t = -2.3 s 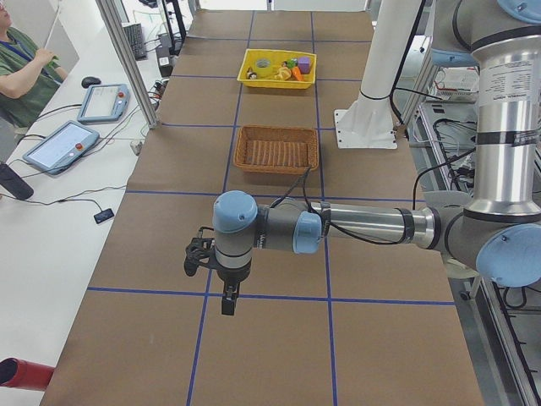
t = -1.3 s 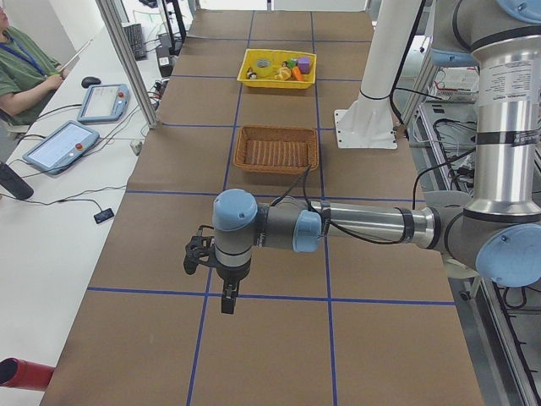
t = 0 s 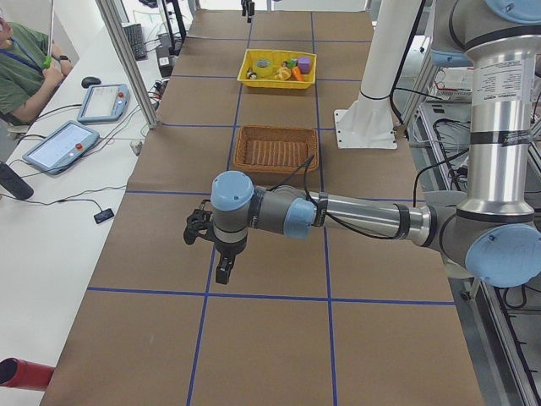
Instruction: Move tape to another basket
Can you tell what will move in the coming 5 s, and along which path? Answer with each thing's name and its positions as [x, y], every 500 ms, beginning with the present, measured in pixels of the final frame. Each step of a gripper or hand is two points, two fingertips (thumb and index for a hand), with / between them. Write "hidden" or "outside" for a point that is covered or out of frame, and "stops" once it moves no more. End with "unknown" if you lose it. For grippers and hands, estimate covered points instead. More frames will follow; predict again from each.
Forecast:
yellow tape roll: [263, 67] [263, 67] [263, 67] [263, 67] [262, 66] [259, 63] [252, 59] [256, 58] [263, 59] [271, 60] [278, 60]
human hand on the left: [55, 68]/[62, 74] [57, 71]/[63, 75] [59, 74]/[64, 77] [61, 77]/[66, 79] [60, 80]/[64, 83] [58, 80]/[62, 83] [54, 75]/[60, 80] [52, 72]/[58, 79] [50, 71]/[56, 78] stops
human hand on the right: [64, 72]/[68, 74] [75, 70]/[79, 73] [85, 68]/[90, 71] [95, 65]/[101, 69] [67, 55]/[65, 55] [45, 45]/[39, 42] [37, 37]/[29, 32] stops
robot's left gripper: [225, 279]/[235, 251] [226, 282]/[235, 254] [226, 284]/[235, 255] [226, 284]/[235, 255] [226, 283]/[235, 255] [225, 282]/[235, 253] [218, 252]/[222, 223] [217, 199]/[218, 172] [227, 144]/[223, 118] [243, 100]/[237, 75] [258, 76]/[251, 53]
robot's right gripper: [248, 23]/[243, 17] [253, 46]/[249, 39] [259, 58]/[254, 52] [262, 63]/[257, 56] [260, 62]/[258, 60] [259, 55]/[257, 54] [250, 52]/[249, 52] [250, 58]/[250, 59] [259, 63]/[259, 64] [270, 62]/[270, 64] [280, 63]/[279, 66]

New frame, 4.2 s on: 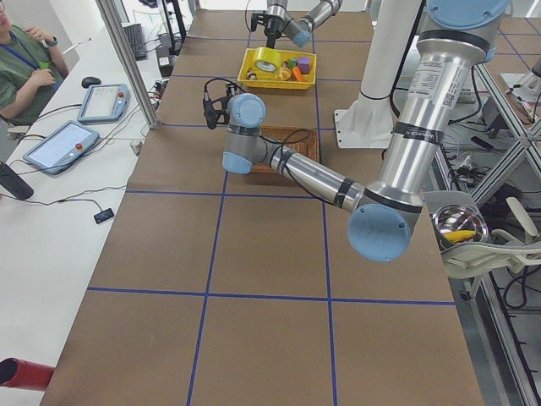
yellow tape roll: [267, 60] [274, 60] [281, 59] [288, 59] [288, 59] [289, 59] [286, 67] [283, 76] [280, 95] [278, 116] [280, 129]
human hand on the right: [32, 35]/[24, 30] [33, 36]/[25, 31] [35, 38]/[27, 33] [36, 39]/[28, 35] [37, 40]/[30, 36] [39, 41]/[32, 36] [40, 42]/[33, 37] stops
robot's left gripper: [234, 122]/[229, 95] [251, 87]/[245, 63] [264, 72]/[257, 50] [274, 71]/[267, 49] [283, 64]/[277, 44] [285, 56]/[283, 50] [287, 54]/[285, 49] [282, 67]/[280, 61] [278, 88]/[277, 82] [280, 111]/[280, 106] [283, 130]/[283, 126]
robot's right gripper: [265, 62]/[265, 64] [275, 62]/[274, 65] [284, 63]/[283, 66] [283, 63]/[282, 67] [282, 65]/[281, 68] [280, 57]/[279, 68] [279, 56]/[276, 68] [255, 41]/[251, 47] [233, 28]/[228, 26] [229, 21]/[223, 15] [236, 14]/[229, 8]

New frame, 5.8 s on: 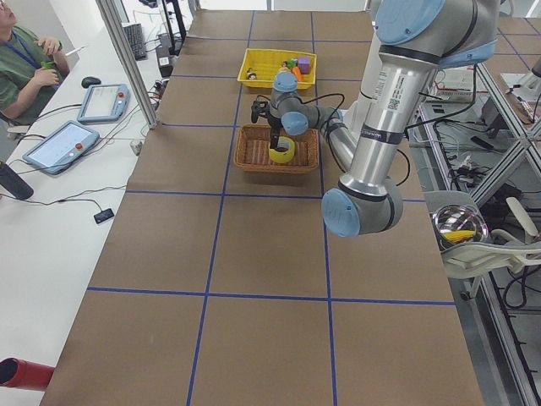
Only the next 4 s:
human hand on the right: [42, 45]/[35, 41] [43, 45]/[36, 43] [43, 46]/[36, 44] [43, 47]/[37, 44] [44, 47]/[37, 45] [43, 47]/[37, 44] [43, 46]/[36, 44] [42, 39]/[34, 35] [41, 34]/[33, 30]
robot's left gripper: [272, 149]/[274, 132] [244, 180]/[252, 162] [225, 245]/[237, 222] [232, 299]/[241, 269] [239, 309]/[246, 278] [239, 308]/[244, 277] [240, 307]/[244, 276] [245, 306]/[249, 275] [246, 306]/[250, 275]
robot's right gripper: outside outside outside [268, 3]/outside [269, 10]/[265, 4] [266, 9]/[263, 3] [267, 5]/outside stops

